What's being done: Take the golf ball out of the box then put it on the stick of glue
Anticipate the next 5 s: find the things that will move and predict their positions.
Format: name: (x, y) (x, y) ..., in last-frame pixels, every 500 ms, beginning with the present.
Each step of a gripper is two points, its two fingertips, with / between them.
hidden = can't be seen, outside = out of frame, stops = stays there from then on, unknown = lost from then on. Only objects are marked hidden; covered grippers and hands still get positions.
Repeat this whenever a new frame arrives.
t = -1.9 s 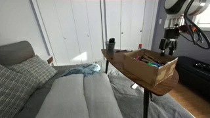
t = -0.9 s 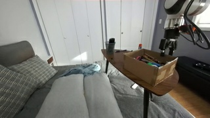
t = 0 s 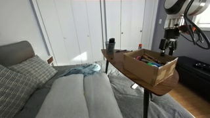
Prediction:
gripper: (170, 56)/(163, 57) (170, 56)/(163, 57) (170, 54)/(163, 55) (164, 46)/(159, 47) (160, 58)/(153, 58) (160, 61)/(154, 62) (161, 62)/(154, 63) (163, 66)/(157, 67) (163, 66)/(157, 68) (159, 64)/(150, 66) (155, 65)/(148, 67)

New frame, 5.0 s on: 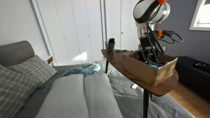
white golf ball: (154, 68) (153, 68) (153, 68) (154, 69) (154, 69) hidden hidden (153, 63) (152, 55) (150, 46) (152, 42)
gripper: (155, 65)/(148, 67) (156, 66)/(149, 68) (157, 66)/(149, 68) (154, 66)/(151, 67) (154, 66)/(150, 67) (156, 67)/(149, 70) (157, 69)/(153, 71) (157, 63)/(152, 64) (155, 56)/(151, 56) (153, 47)/(151, 48) (154, 42)/(153, 42)

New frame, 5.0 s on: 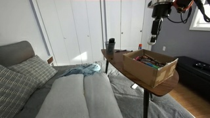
white golf ball: (152, 42) (159, 31) (154, 29) (148, 29) (144, 34) (147, 35) (146, 36) (144, 37) (144, 38) (144, 38) (144, 39)
gripper: (154, 42)/(153, 42) (162, 32)/(159, 33) (158, 23)/(155, 23) (151, 29)/(148, 29) (146, 36)/(143, 35) (150, 36)/(147, 36) (149, 36)/(146, 37) (147, 39)/(144, 39) (147, 40)/(144, 41) (147, 38)/(144, 39) (147, 40)/(143, 40)

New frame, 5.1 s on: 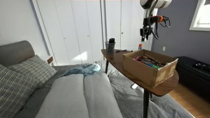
gripper: (146, 40)/(143, 41) (145, 41)/(142, 41) (145, 41)/(142, 42) (145, 42)/(142, 43) (145, 42)/(142, 43) (144, 42)/(142, 43) (144, 42)/(141, 43) (144, 42)/(141, 43) (144, 42)/(141, 43) (146, 40)/(139, 42) (146, 28)/(141, 30)

